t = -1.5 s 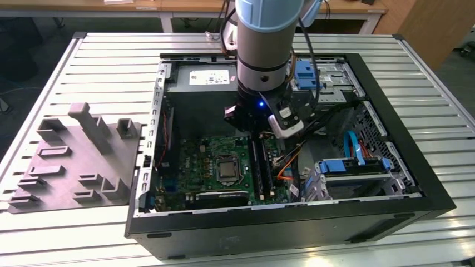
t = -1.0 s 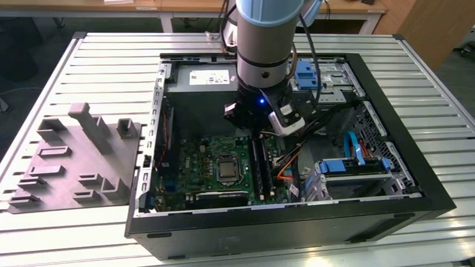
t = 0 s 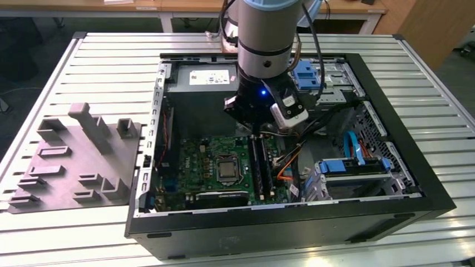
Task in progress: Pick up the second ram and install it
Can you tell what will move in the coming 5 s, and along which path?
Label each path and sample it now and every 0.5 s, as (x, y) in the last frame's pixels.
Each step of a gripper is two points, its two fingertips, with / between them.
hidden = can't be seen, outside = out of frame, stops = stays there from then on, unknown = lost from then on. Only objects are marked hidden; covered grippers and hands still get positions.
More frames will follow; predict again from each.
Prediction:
gripper: (257, 133)/(257, 133) (257, 132)/(257, 132) (257, 133)/(257, 133) (258, 137)/(258, 137) (258, 142)/(258, 142) (258, 149)/(258, 149) (259, 156)/(259, 156) (260, 163)/(260, 163) (261, 168)/(260, 168) (261, 171)/(261, 171) (262, 175)/(261, 175)

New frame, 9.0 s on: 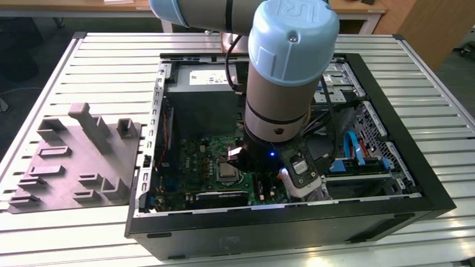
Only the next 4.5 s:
gripper: (261, 180)/(261, 180) (261, 180)/(261, 180) (261, 181)/(261, 181) (261, 181)/(261, 181) (261, 181)/(261, 181) (261, 181)/(261, 181) (262, 178)/(262, 178) (264, 172)/(263, 172) (264, 170)/(264, 170) (264, 166)/(264, 166)

